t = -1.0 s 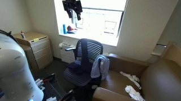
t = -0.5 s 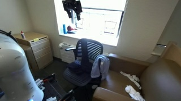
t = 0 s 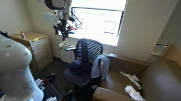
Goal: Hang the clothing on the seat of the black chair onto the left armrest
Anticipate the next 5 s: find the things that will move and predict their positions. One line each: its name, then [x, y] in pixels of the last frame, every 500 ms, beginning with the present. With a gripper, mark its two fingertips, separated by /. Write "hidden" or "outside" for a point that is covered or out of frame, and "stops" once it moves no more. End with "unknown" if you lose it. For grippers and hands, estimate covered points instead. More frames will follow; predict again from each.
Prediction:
gripper: [64, 40]/[57, 35] [60, 43]/[54, 38] [66, 55]/[60, 50] [64, 63]/[59, 58] [66, 63]/[62, 58] [66, 63]/[62, 59] [70, 66]/[67, 62] [73, 71]/[70, 66] [74, 70]/[72, 65] stops

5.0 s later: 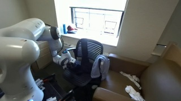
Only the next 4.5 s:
dark navy garment: [82, 63] [82, 63] [82, 63] [82, 60] [82, 56] [79, 48] [75, 51] [73, 52] [74, 53] [74, 55]
gripper: [74, 70]/[72, 66] [78, 74]/[76, 71] [78, 71]/[78, 70] [82, 55]/[82, 55] [86, 36]/[86, 36] [74, 24]/[74, 24] [63, 26]/[62, 26] [63, 27]/[61, 25] [63, 22]/[63, 22] unknown

